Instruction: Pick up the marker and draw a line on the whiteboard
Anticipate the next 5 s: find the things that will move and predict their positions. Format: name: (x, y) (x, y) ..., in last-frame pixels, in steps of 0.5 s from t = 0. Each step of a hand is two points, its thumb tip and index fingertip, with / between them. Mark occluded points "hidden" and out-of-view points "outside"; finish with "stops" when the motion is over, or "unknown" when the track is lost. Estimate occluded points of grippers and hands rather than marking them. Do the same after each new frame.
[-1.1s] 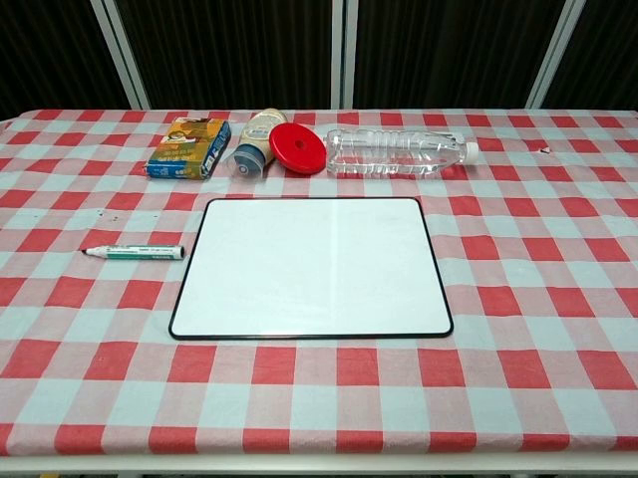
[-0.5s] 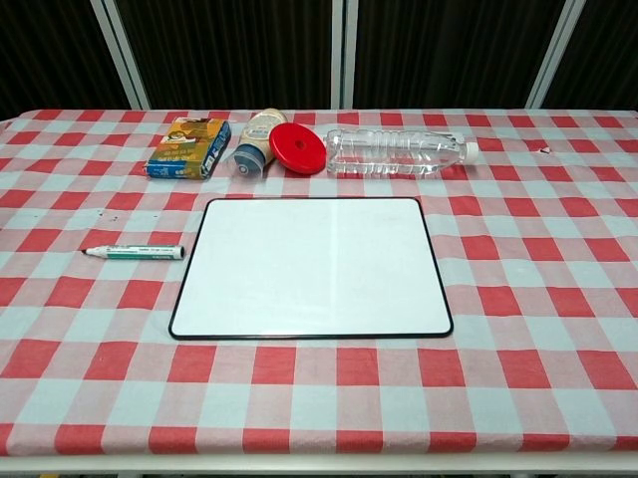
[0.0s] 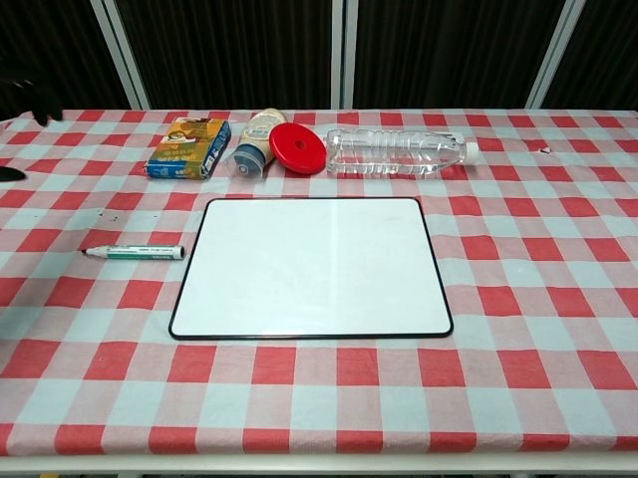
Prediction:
green and white marker: (135, 252) (135, 252) (135, 252) (134, 253) (134, 255) (158, 238) (236, 203) (294, 212) (295, 230) (259, 250) (278, 230)
five-fingered robot hand: (25, 176)/(45, 124) (136, 228)/(157, 195) (157, 259)/(173, 234) (152, 261)/(164, 239) (154, 262)/(162, 242) (180, 242)/(183, 222) (255, 204)/(255, 182) (312, 213)/(314, 191) (313, 232)/(315, 211) (278, 250)/(280, 227) (296, 231)/(297, 209)

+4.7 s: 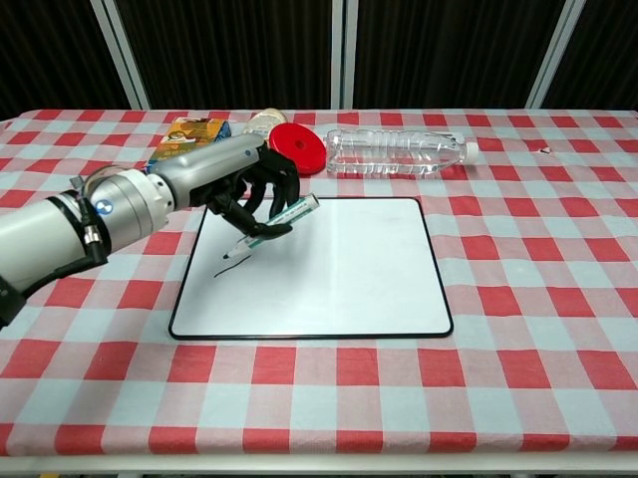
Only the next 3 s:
green and white marker: (272, 228) (281, 232) (294, 245) (263, 220) (215, 204) (128, 228) (128, 228)
five-fingered robot hand: (291, 228)/(292, 205) (300, 233)/(300, 212) (314, 245)/(314, 224) (282, 222)/(284, 201) (232, 208)/(237, 188) (132, 224)/(155, 207) (7, 147)/(20, 100)

